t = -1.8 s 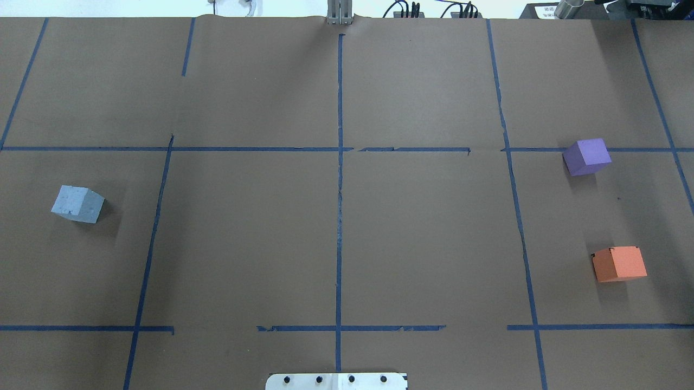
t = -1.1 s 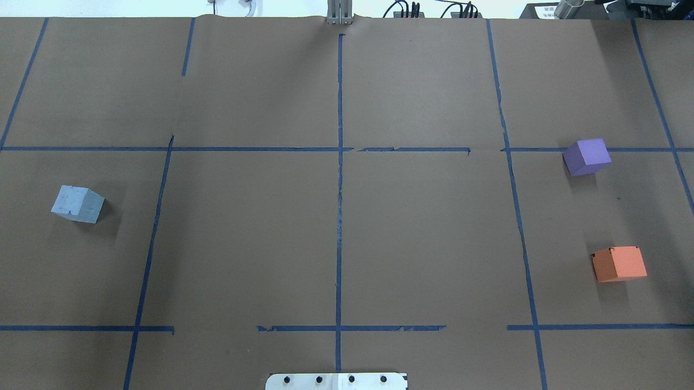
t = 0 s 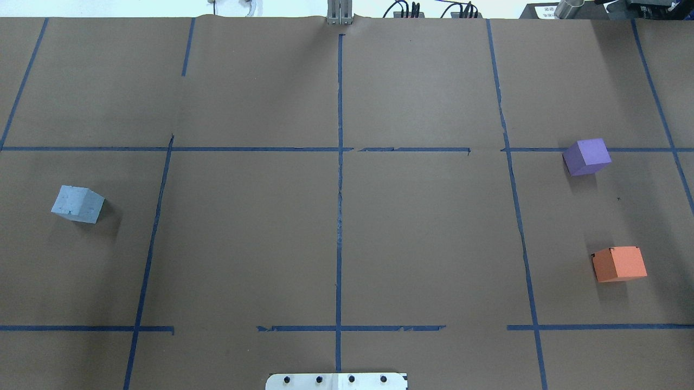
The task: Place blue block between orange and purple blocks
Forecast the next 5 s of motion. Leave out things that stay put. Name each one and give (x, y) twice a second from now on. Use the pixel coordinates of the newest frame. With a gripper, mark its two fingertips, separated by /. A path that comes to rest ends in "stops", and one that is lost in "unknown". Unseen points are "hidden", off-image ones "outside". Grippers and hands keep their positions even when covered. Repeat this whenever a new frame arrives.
light blue block: (78, 204) (78, 204) (78, 204) (78, 204) (83, 205) (130, 178) (253, 196) (301, 204) (325, 207) (338, 207) (338, 205)
robot's left gripper: outside outside/(7, 183) (34, 191)/(73, 196) (50, 198)/(88, 204) (68, 203)/(105, 210) (124, 179)/(147, 181) (251, 193)/(276, 193) (316, 207)/(341, 207) (325, 210)/(349, 211) (326, 207)/(353, 208) (325, 182)/(366, 181)
robot's right gripper: outside outside outside outside outside outside outside outside outside outside (692, 168)/outside

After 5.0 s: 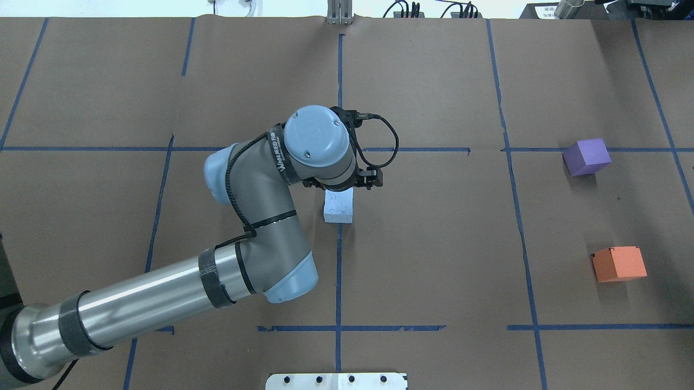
light blue block: (338, 205) (338, 205) (338, 205) (338, 205) (338, 205) (338, 205) (346, 203) (389, 196) (510, 194) (568, 198) (604, 204)
robot's left gripper: (326, 186)/(366, 186) (282, 154)/(327, 151) (183, 147)/(227, 142) (96, 148)/(140, 148) stops
robot's right gripper: outside (579, 144)/(617, 144) (419, 168)/(460, 174) (338, 182)/(378, 190) (326, 195)/(366, 201) (319, 200)/(358, 204) (326, 199)/(353, 199) (376, 187)/(399, 188) (498, 185)/(522, 184) (575, 188)/(600, 188) (587, 195)/(612, 196)

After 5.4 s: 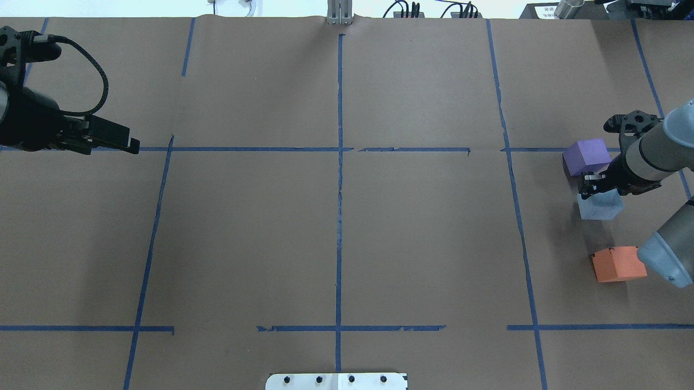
robot's left gripper: (92, 148)/(136, 147) (92, 148)/(137, 148) (92, 149)/(136, 148) (92, 149)/(136, 148) (89, 155)/(133, 155) (59, 166)/(101, 176) outside/(15, 174) outside outside outside outside
robot's right gripper: (584, 195)/(609, 195) (581, 193)/(605, 194) (581, 194)/(604, 194) (578, 194)/(609, 194) (582, 188)/(625, 187) (640, 171)/(685, 168) outside outside outside outside outside

